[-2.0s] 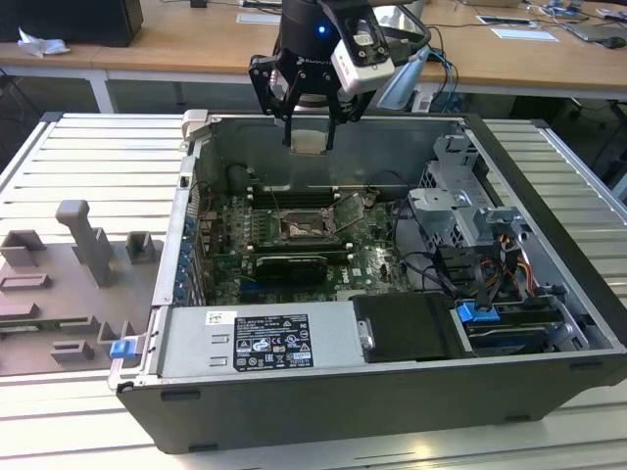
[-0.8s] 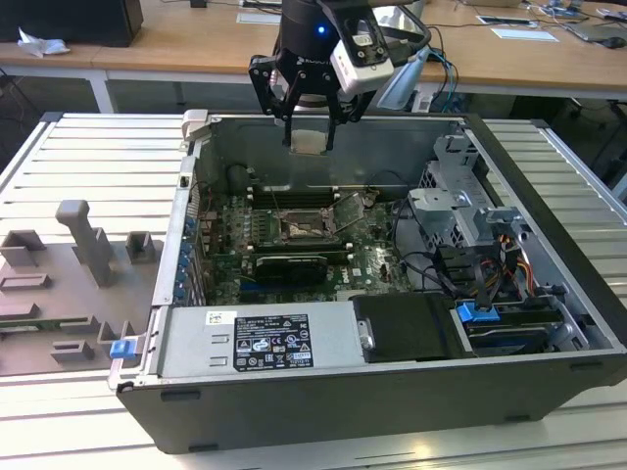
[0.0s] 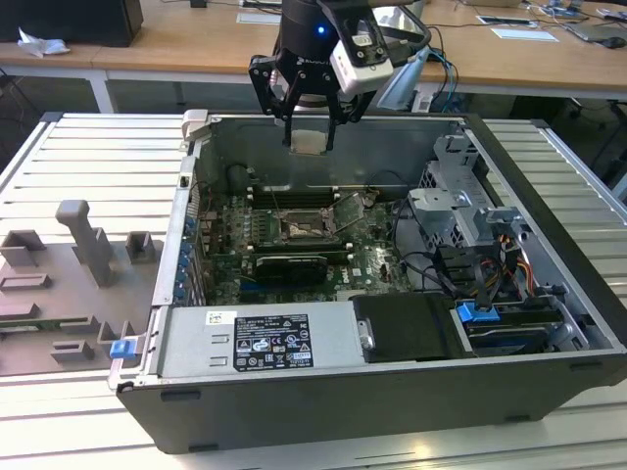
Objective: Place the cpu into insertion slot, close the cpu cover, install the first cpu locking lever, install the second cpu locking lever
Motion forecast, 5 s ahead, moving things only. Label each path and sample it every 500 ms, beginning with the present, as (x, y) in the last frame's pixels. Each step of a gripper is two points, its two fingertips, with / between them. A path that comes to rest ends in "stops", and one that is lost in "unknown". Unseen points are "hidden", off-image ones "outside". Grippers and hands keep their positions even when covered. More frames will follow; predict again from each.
gripper: (326, 151)/(291, 148) (326, 152)/(291, 148) (326, 152)/(291, 148) (327, 153)/(293, 148) (328, 155)/(294, 148) (329, 156)/(295, 147) (329, 158)/(296, 148) (329, 161)/(296, 150) (328, 163)/(296, 152) stops

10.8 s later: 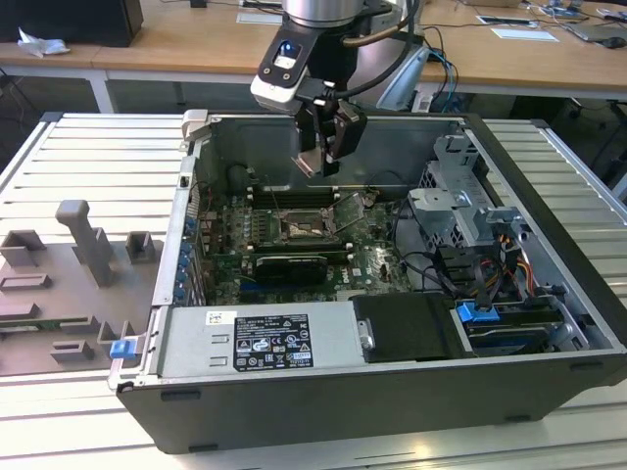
silver CPU chip: (312, 161) (313, 162) (313, 163) (313, 164) (313, 168) (313, 173) (312, 178) (312, 183) (312, 188) (312, 193) (311, 196)
gripper: (327, 178)/(309, 158) (327, 179)/(310, 159) (327, 180)/(311, 160) (326, 182)/(312, 161) (324, 186)/(313, 165) (323, 190)/(313, 168) (321, 199)/(312, 177) (320, 203)/(311, 182) (320, 208)/(311, 186) (318, 211)/(313, 189) (318, 215)/(313, 193)

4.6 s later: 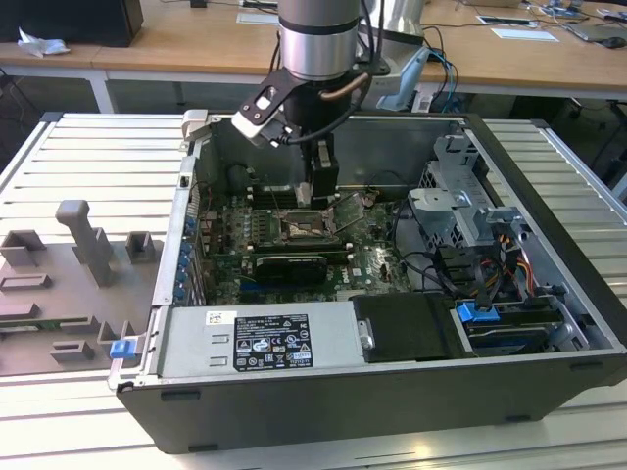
silver CPU chip: (312, 194) (311, 197) (310, 200) (310, 203) (309, 206) (308, 211) (306, 214) (306, 217) stops
gripper: (318, 212)/(313, 189) (317, 216)/(313, 194) (316, 218)/(312, 197) (315, 220)/(311, 199) (314, 223)/(309, 202) (311, 227)/(307, 206) (309, 230)/(305, 209) (308, 232)/(304, 211) (307, 233)/(303, 212) (306, 236)/(303, 215) (306, 238)/(303, 217)

